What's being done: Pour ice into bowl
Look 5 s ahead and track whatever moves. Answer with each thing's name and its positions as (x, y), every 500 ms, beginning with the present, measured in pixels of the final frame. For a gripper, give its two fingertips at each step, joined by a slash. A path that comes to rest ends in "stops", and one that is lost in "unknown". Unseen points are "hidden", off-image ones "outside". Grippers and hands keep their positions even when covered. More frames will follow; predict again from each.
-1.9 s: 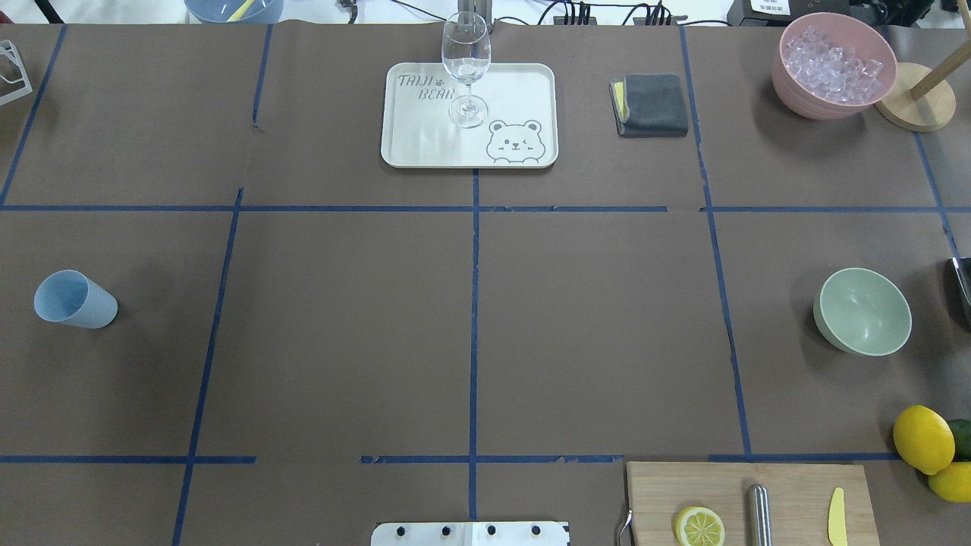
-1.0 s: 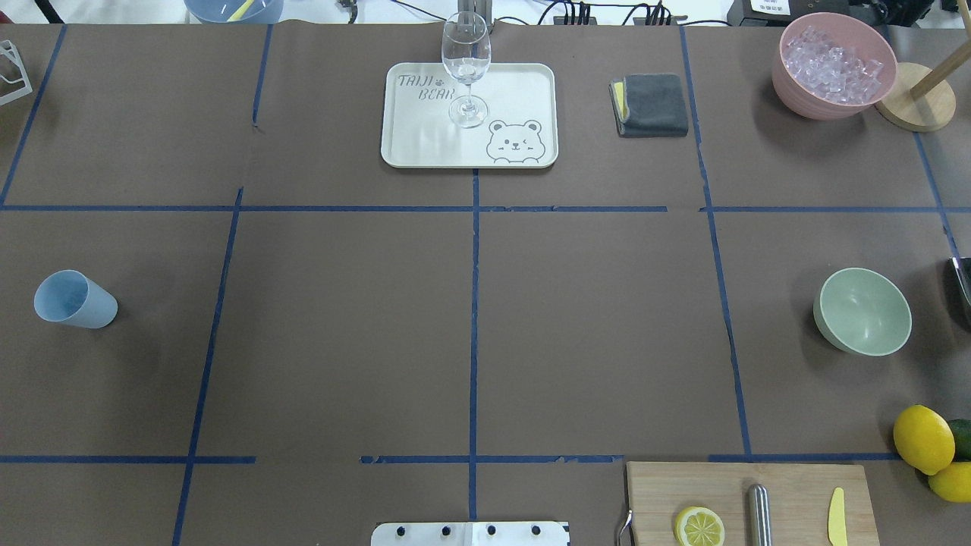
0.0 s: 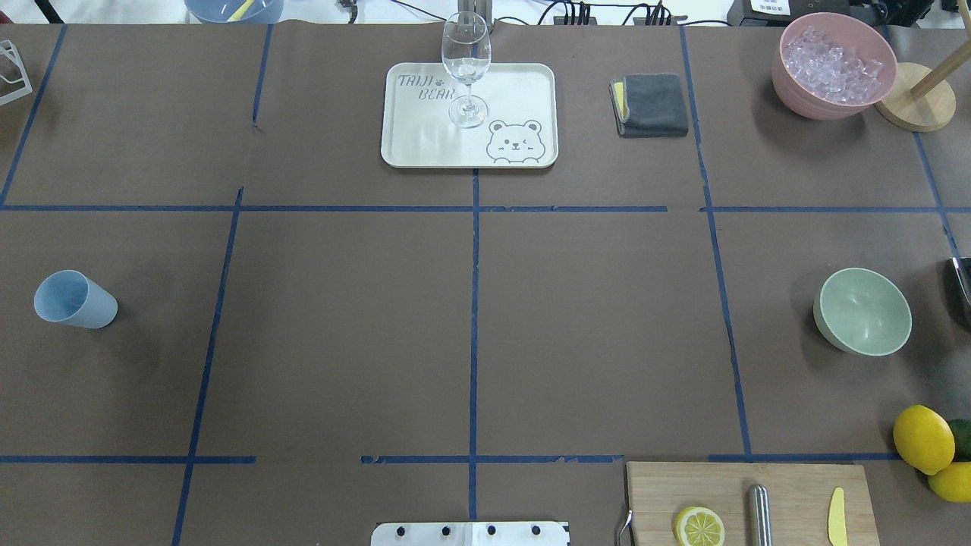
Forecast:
green bowl: (862, 311) (862, 311) (861, 311) (855, 306) (849, 302) (842, 297) (726, 262) (549, 269) (423, 300) (396, 323) (391, 328)
robot's left gripper: outside outside outside outside outside outside outside outside outside outside outside/(7, 243)
robot's right gripper: outside (922, 244)/(969, 237) (897, 275)/(947, 274) (886, 309)/(935, 307) (881, 320)/(917, 317) (862, 294)/(864, 295) (742, 264)/(745, 265) (548, 289)/(550, 290) (444, 322)/(446, 323) (427, 344)/(432, 347) (414, 305)/(457, 334)

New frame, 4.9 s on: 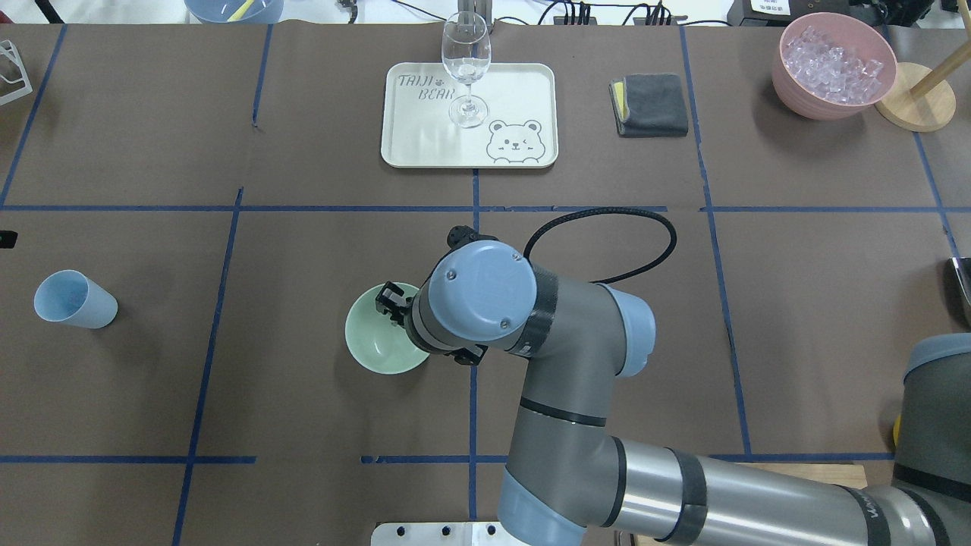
robot's left gripper: outside/(10, 235) outside/(12, 256) (6, 272)/(66, 294) outside/(47, 307) outside/(51, 314) (1, 319)/(64, 326) (35, 324)/(96, 331) (54, 327)/(113, 333) (40, 303)/(100, 305) (53, 293)/(112, 294) (57, 281)/(116, 282)
robot's right gripper: (406, 321)/(440, 344) (485, 270)/(540, 309) (520, 260)/(574, 299) (527, 264)/(581, 301) (529, 258)/(584, 294) stops

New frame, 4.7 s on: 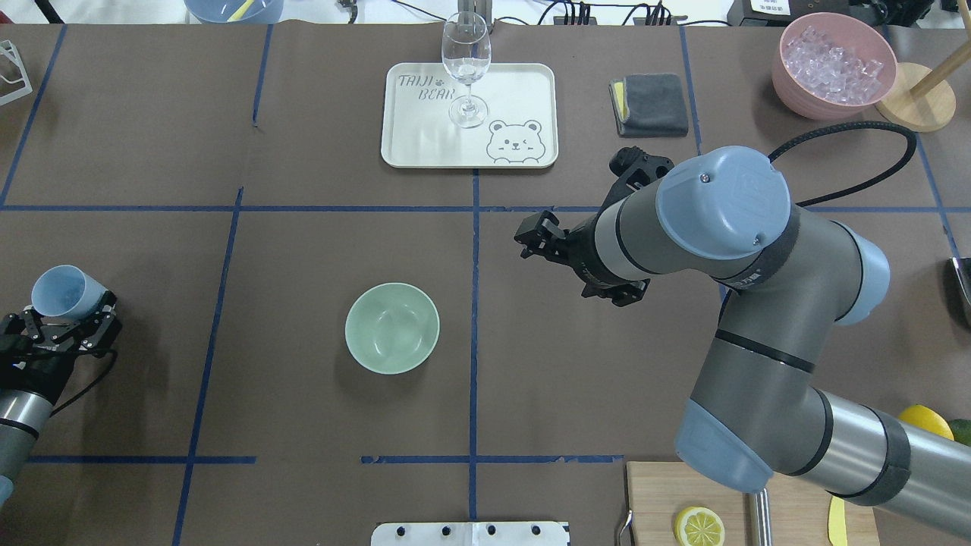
light blue cup: (71, 294) (71, 287) (74, 279) (138, 254) (200, 230) (255, 234) (300, 260) (321, 278) (325, 290) (329, 301) (330, 309)
small batch of ice cubes: hidden hidden hidden hidden (202, 238) (253, 240) (297, 264) (325, 285) (352, 304) (378, 323) (398, 337)
robot's left gripper: (52, 287)/(111, 288) (62, 280)/(120, 280) (70, 271)/(113, 271) (118, 245)/(161, 253) (198, 208)/(244, 224) (240, 202)/(283, 230) (291, 230)/(323, 260) (310, 239)/(325, 271) (338, 252)/(336, 281) (345, 266)/(331, 290) (352, 276)/(334, 298)
robot's right gripper: (528, 252)/(583, 288) (528, 252)/(583, 287) (527, 251)/(583, 287) (532, 244)/(587, 280) (541, 234)/(596, 271) (561, 227)/(614, 265) (587, 220)/(640, 257) (601, 215)/(655, 250) (617, 210)/(670, 246) (637, 210)/(690, 247) (650, 216)/(702, 252)

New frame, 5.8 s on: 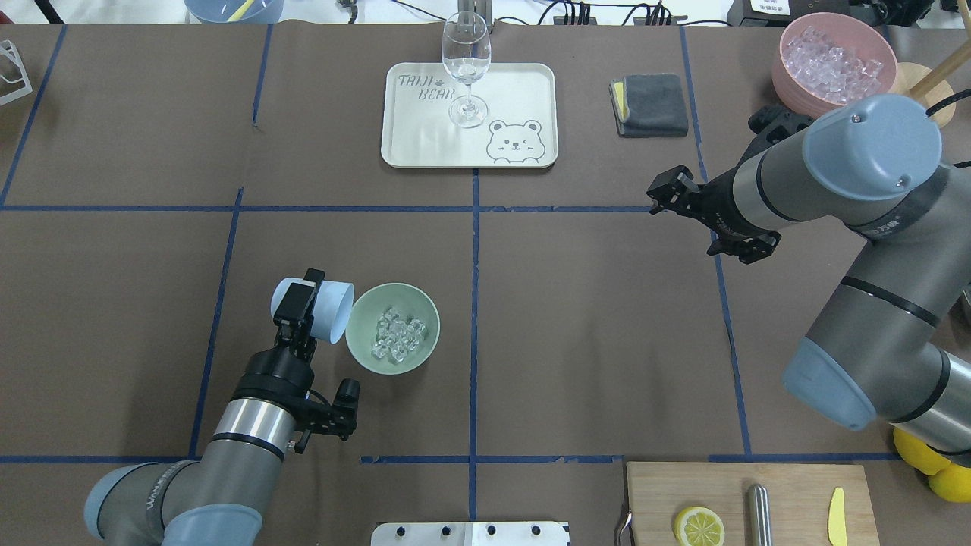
light blue cup: (313, 306) (282, 300) (237, 301) (193, 306) (157, 313) (120, 321) (110, 320) (98, 312) (86, 304) (74, 295) (71, 287)
robot's left gripper: (319, 267)/(321, 297) (266, 263)/(293, 295) (219, 274)/(261, 299) (170, 288)/(217, 305) (142, 303)/(190, 310) (112, 311)/(160, 314) (106, 314)/(152, 315) (88, 306)/(133, 305) (83, 294)/(127, 293) (77, 289)/(121, 288) (74, 282)/(117, 280)

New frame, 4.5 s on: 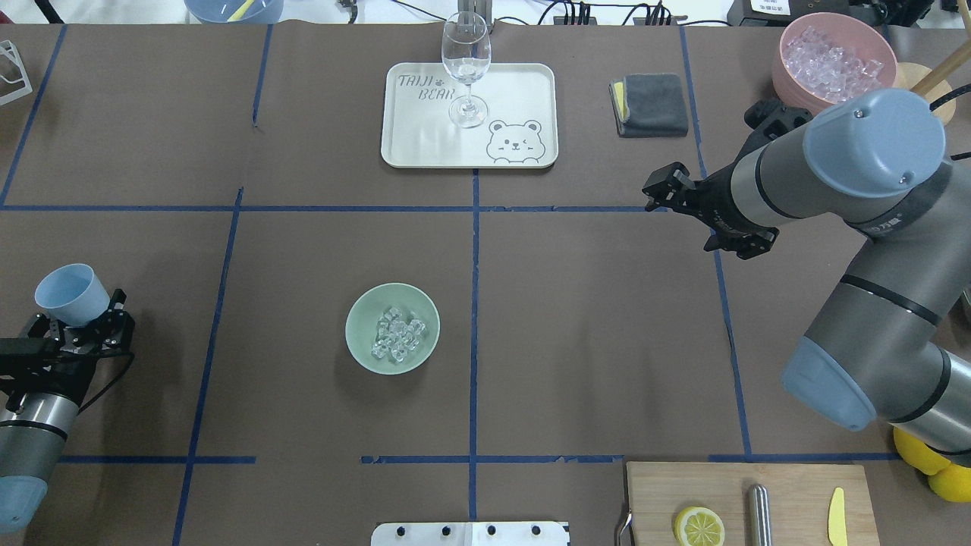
light blue cup: (74, 296) (72, 288) (74, 288) (71, 292) (74, 295) (81, 302) (86, 309) stops
robot's left gripper: (78, 290)/(122, 289) (74, 281)/(117, 280) (76, 283)/(118, 282) (65, 285)/(119, 284) (58, 282)/(121, 286) (46, 301)/(107, 319) (70, 337)/(116, 376) (14, 326)/(48, 378) outside outside outside
robot's right gripper: (652, 207)/(705, 242) (650, 208)/(704, 244) (645, 206)/(699, 242) (644, 205)/(698, 241) (644, 204)/(698, 240) (644, 203)/(698, 240) (642, 205)/(697, 242) (633, 211)/(688, 247) (547, 265)/(603, 299) (444, 303)/(498, 334) (411, 301)/(459, 328)

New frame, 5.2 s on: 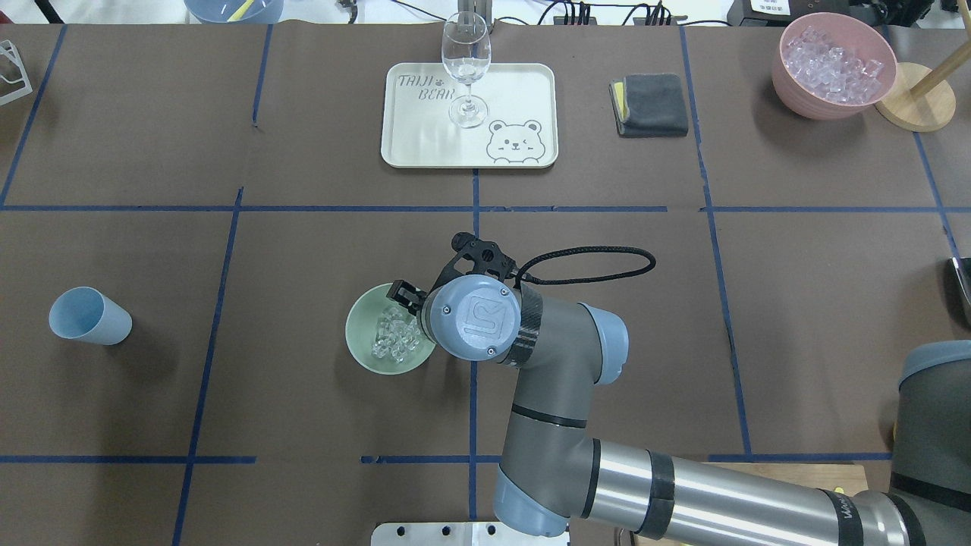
green bowl: (391, 328) (390, 315) (441, 285) (600, 263) (748, 280) (829, 295) stops
small batch of ice cubes: (398, 335) (394, 323) (440, 295) (593, 276) (735, 291) (812, 305) stops
robot's right gripper: (408, 304)/(454, 330) (413, 322)/(428, 331) (476, 309)/(479, 310) (638, 287)/(640, 288) (792, 295)/(794, 296) (861, 304)/(864, 304) (857, 301)/(877, 307) (917, 254)/(967, 269) outside outside outside

